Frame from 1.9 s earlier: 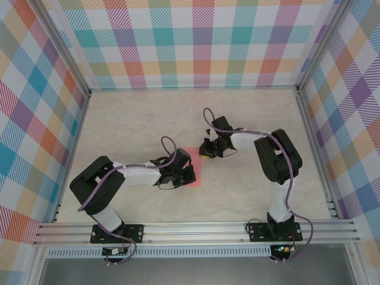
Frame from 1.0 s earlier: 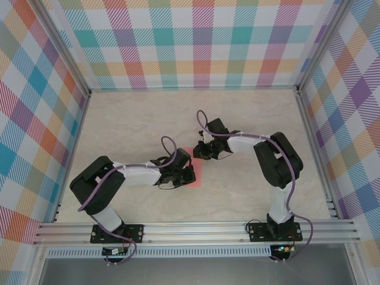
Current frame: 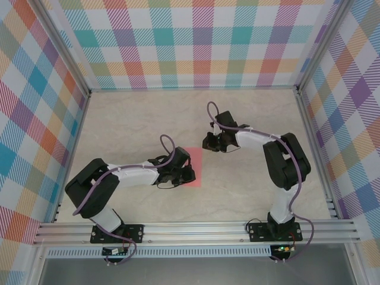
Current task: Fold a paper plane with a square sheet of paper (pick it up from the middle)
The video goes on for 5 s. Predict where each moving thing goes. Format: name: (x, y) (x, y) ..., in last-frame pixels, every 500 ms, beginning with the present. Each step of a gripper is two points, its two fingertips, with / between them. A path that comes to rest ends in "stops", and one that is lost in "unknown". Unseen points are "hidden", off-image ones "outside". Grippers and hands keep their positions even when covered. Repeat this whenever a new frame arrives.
robot's left gripper: (192, 178)/(194, 178) (188, 172)/(188, 172) (186, 174)/(186, 174) (186, 174)/(187, 174) (187, 171)/(187, 170) (186, 173)/(186, 173) (185, 173)/(188, 172) (177, 174)/(183, 171) (177, 178)/(185, 175) (176, 181)/(184, 178) (178, 181)/(183, 179)
robot's right gripper: (203, 147)/(204, 148) (197, 176)/(198, 176) (196, 182)/(197, 182) (202, 186)/(202, 187) (195, 185)/(196, 185) (198, 187)/(199, 187) (200, 182)/(201, 182) (196, 168)/(198, 168) stops

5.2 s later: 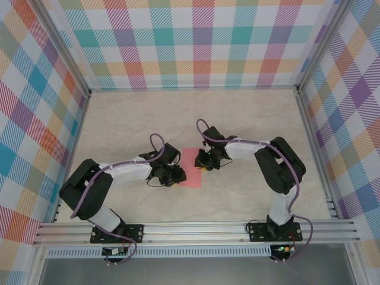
robot's left gripper: (179, 182)/(184, 180) (179, 182)/(185, 180) (183, 181)/(190, 179) (186, 174)/(193, 172) (186, 169)/(193, 167) (186, 175)/(190, 174) (190, 174)/(194, 172) (191, 172)/(196, 170) (190, 171)/(195, 169) stops

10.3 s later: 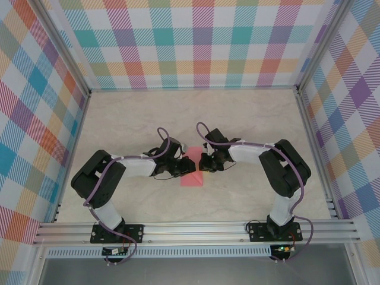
robot's right gripper: (201, 169)/(202, 170) (201, 169)/(202, 169) (200, 169)/(201, 169) (200, 168)/(201, 169) (199, 167)/(202, 167) (201, 171)/(202, 171) (197, 180)/(198, 180) stops

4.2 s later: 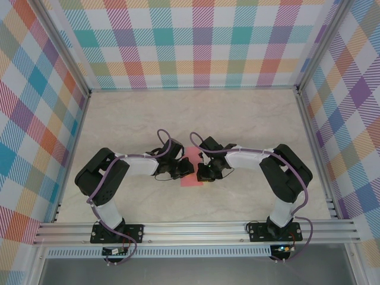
robot's left gripper: (192, 172)/(193, 172) (192, 172)/(193, 172) (192, 172)/(193, 172) (192, 172)/(193, 172) (192, 172)/(193, 172) (192, 171)/(194, 171) (193, 172)/(195, 171) (191, 173)/(193, 172) (181, 167)/(183, 166) (180, 158)/(182, 157) (189, 169)/(190, 169)

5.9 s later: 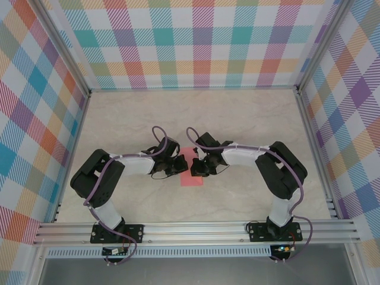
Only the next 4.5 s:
robot's left gripper: (186, 169)/(187, 169) (187, 168)/(187, 168) (186, 168)/(187, 168) (187, 168)/(187, 168) (187, 168)/(187, 168) (187, 168)/(188, 167) (182, 163)/(188, 160) (183, 168)/(189, 165) (185, 171)/(191, 168) (188, 170)/(192, 167)
robot's right gripper: (192, 176)/(194, 176) (193, 177)/(194, 177) (200, 184)/(201, 184) (193, 173)/(195, 173) (195, 177)/(196, 177) (204, 181)/(205, 181) (199, 167)/(205, 167) (200, 166)/(202, 166) stops

